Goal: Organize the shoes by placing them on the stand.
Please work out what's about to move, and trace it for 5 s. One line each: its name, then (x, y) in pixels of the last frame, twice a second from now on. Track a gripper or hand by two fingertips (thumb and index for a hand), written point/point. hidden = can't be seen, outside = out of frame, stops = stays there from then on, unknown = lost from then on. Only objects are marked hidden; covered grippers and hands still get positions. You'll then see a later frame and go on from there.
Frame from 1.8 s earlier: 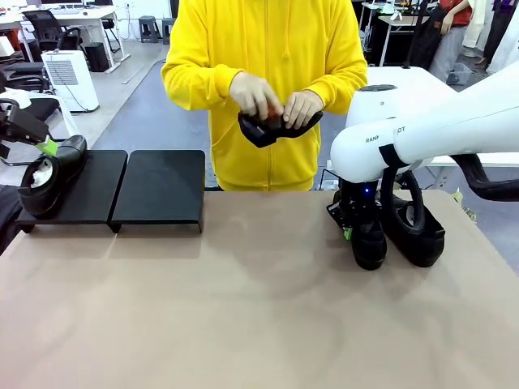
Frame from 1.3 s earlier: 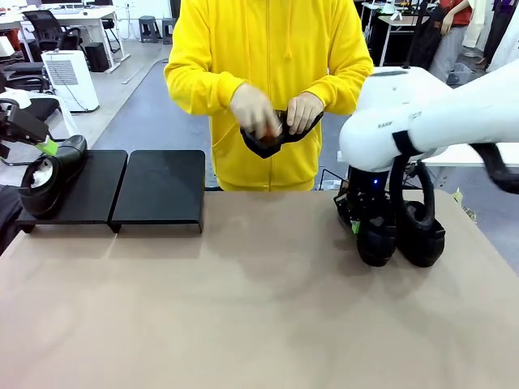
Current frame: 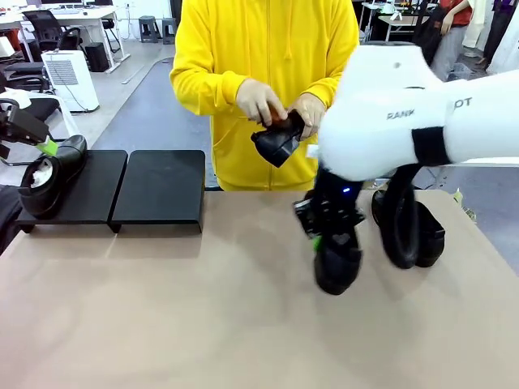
black leather shoe: (333, 246) (295, 273) (257, 299) (249, 304) stops
black leather shoe: (280, 139) (280, 138) (280, 138) (286, 127) (293, 113) (300, 99) (305, 99) (310, 100) (315, 101) (316, 102) (320, 105)
brown wooden shoe brush: (273, 117) hidden hidden hidden hidden (276, 83) (275, 84) (275, 85) (275, 86) (281, 88) (285, 94)
hand on the left: (276, 109)/(285, 118) (273, 117)/(281, 126) (270, 124)/(277, 134) (270, 113)/(277, 119) (270, 96)/(279, 98) (271, 80)/(281, 76) (273, 79)/(284, 75) (276, 78)/(287, 74) (279, 77)/(290, 73) (286, 78)/(298, 73) (292, 82)/(304, 79)
hand on the right: (290, 111)/(303, 136) (289, 111)/(300, 132) (288, 111)/(297, 129) (298, 103)/(301, 124) (311, 92)/(306, 119) (324, 82)/(312, 113) (322, 83)/(306, 113) (320, 84)/(300, 112) (319, 85)/(297, 114) (325, 85)/(305, 122) (331, 87)/(315, 129)
robot's left gripper: (54, 151)/(11, 153) (54, 151)/(11, 153) (54, 151)/(11, 153) (54, 151)/(11, 153) (54, 151)/(11, 153) (54, 151)/(11, 153) (67, 159)/(25, 161) (120, 205)/(71, 219) (128, 212)/(76, 225) (209, 287)/(151, 293) (238, 310)/(186, 310)
robot's right gripper: (315, 248)/(313, 248) (248, 298)/(245, 298) (237, 305)/(232, 304) (247, 296)/(216, 292) (257, 295)/(210, 289) (257, 295)/(210, 289) (277, 280)/(229, 276) (375, 275)/(326, 258) (382, 293)/(336, 268) stops

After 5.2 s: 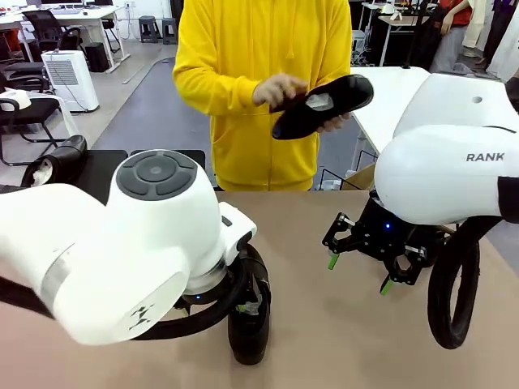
black leather shoe: (249, 304) (249, 304) (248, 304) (247, 304) (242, 281) (236, 259) (177, 207) (142, 181) (131, 177) (109, 157) (99, 158)
black leather shoe: (323, 107) (325, 110) (329, 109) (332, 108) (329, 101) (326, 94) (329, 102) (338, 113) (335, 117) (323, 116) (345, 133)
brown wooden shoe brush: (287, 99) (285, 104) (284, 107) (282, 111) (290, 103) (298, 94) (289, 97) (267, 116) (238, 123) (232, 129) (237, 132)
hand on the left: (294, 87)/(307, 85) (292, 92)/(305, 90) (289, 96)/(302, 95) (287, 100)/(298, 100) (294, 91)/(304, 96) (302, 82)/(310, 93) (292, 86)/(302, 92) (271, 105)/(283, 106) (243, 110)/(242, 124) (236, 118)/(236, 132) (241, 121)/(240, 136)
hand on the right: (334, 89)/(320, 130) (332, 87)/(323, 132) (337, 89)/(325, 133) (341, 91)/(327, 134) (331, 93)/(314, 131) (322, 96)/(302, 129) (328, 93)/(310, 125) (339, 94)/(328, 128) (339, 94)/(320, 127) (330, 91)/(309, 125) (332, 97)/(315, 128)
robot's left gripper: (242, 306)/(193, 308) (242, 308)/(195, 313) (241, 310)/(197, 317) (238, 317)/(215, 321) (231, 318)/(228, 319) (233, 295)/(231, 295) (145, 198)/(143, 198) (126, 196)/(124, 197) (111, 189)/(109, 190) (91, 164)/(89, 164) (79, 171)/(77, 171)

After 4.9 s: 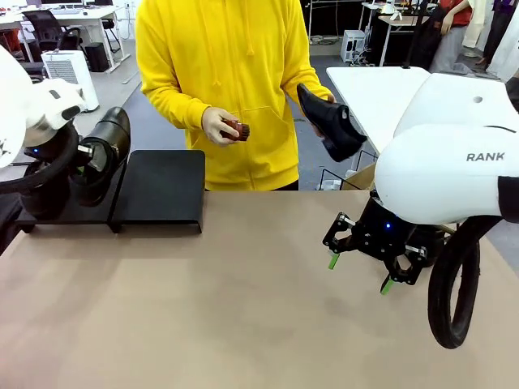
black leather shoe: (100, 157) (98, 160) (97, 164) (98, 168) (99, 173) stops
black leather shoe: (332, 122) (397, 176) (449, 219) (451, 223) (453, 226) stops
brown wooden shoe brush: (234, 131) (248, 136) (259, 139) (255, 140) (252, 141) (247, 141) (236, 141) (238, 144) (246, 147) stops
hand on the left: (238, 120)/(238, 135) (253, 125)/(251, 141) (265, 130)/(261, 147) (261, 130)/(257, 147) (257, 130)/(254, 148) (251, 131)/(248, 148) (239, 132)/(239, 149) (240, 135)/(238, 154) (245, 141)/(243, 161) (242, 143)/(243, 162) (239, 142)/(241, 161)
hand on the right: (332, 97)/(315, 128) outside outside outside outside (334, 177)/(340, 183) (301, 177)/(306, 184) (308, 180)/(312, 188) (317, 185)/(321, 192) stops
robot's left gripper: (81, 168)/(79, 168) (78, 174)/(77, 174) (80, 174)/(78, 174) (83, 180)/(80, 180) (86, 172)/(64, 170) (82, 151)/(40, 148) (87, 159)/(45, 156) (87, 158)/(45, 155) (121, 154)/(79, 154) (83, 150)/(38, 153) (87, 151)/(42, 153)
robot's right gripper: (382, 291)/(335, 266) (382, 291)/(335, 266) (382, 291)/(335, 266) (382, 291)/(335, 266) (382, 291)/(335, 266) (382, 291)/(335, 266) (382, 291)/(335, 266) (382, 291)/(335, 266) (382, 291)/(335, 266) (382, 291)/(335, 266) (387, 278)/(340, 257)

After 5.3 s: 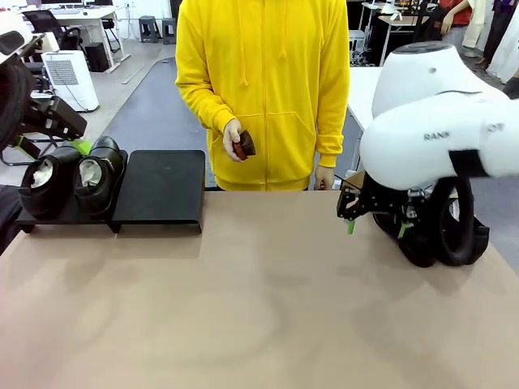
black leather shoe: (410, 229) (410, 229) (410, 229) (410, 229) (410, 229) (410, 229) (410, 229) (410, 229) (410, 229) (392, 225) (374, 233)
brown wooden shoe brush: (242, 146) (242, 147) (243, 147) (244, 148) (245, 149) (246, 150) (248, 152) (249, 154) stops
hand on the left: (238, 141)/(240, 160) (238, 142)/(239, 162) (240, 142)/(241, 162) (242, 143)/(242, 163) (242, 143)/(242, 164) (244, 144)/(243, 165) (247, 144)/(242, 166) (251, 144)/(241, 167) (254, 144)/(240, 169) stops
robot's right gripper: (398, 238)/(352, 231) (393, 225)/(354, 222) (413, 217)/(373, 217) (449, 208)/(412, 208) (438, 210)/(412, 213) (441, 217)/(416, 221) (435, 224)/(411, 228) (429, 225)/(415, 227) (425, 226)/(423, 226) (416, 221)/(414, 221) (385, 236)/(382, 236)

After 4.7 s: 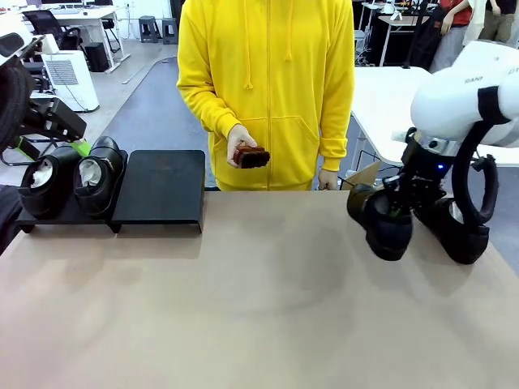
black leather shoe: (380, 222) (369, 240) (336, 264) (303, 288) (291, 300) (281, 310) stops
robot's left gripper: (86, 152)/(41, 155) (86, 152)/(41, 155) (86, 152)/(41, 155) (86, 152)/(41, 155) (86, 152)/(41, 155) (86, 152)/(41, 155) (86, 152)/(41, 155) (86, 152)/(41, 155) (86, 152)/(41, 155) (105, 158)/(60, 162) (204, 209)/(151, 222)
robot's right gripper: (399, 219)/(397, 219) (388, 235)/(385, 235) (371, 239)/(368, 238) (324, 283)/(321, 283) (304, 297)/(302, 297) (305, 303)/(284, 302) (328, 301)/(284, 299) (330, 299)/(284, 297) (330, 299)/(284, 297) (375, 276)/(326, 267) (451, 276)/(400, 252)

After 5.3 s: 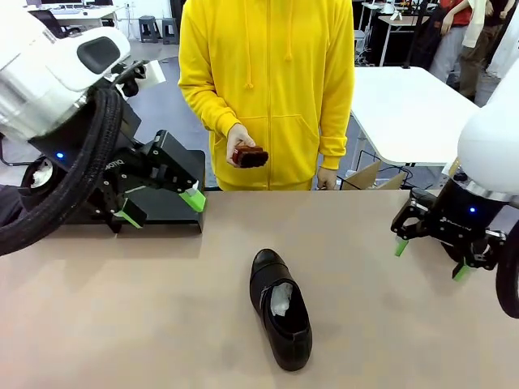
black leather shoe: (281, 310) (281, 310) (281, 310) (281, 310) (281, 310) (281, 310) (281, 310) (281, 310) (254, 268) (220, 216) (193, 175)
robot's left gripper: (200, 205)/(147, 218) (306, 269)/(244, 281) (344, 299)/(287, 312) (345, 298)/(294, 314) (345, 297)/(298, 310) (335, 302)/(290, 310) (327, 308)/(298, 312) (307, 311)/(303, 311) (308, 308)/(306, 309) (301, 220)/(299, 220) (205, 177)/(204, 176)

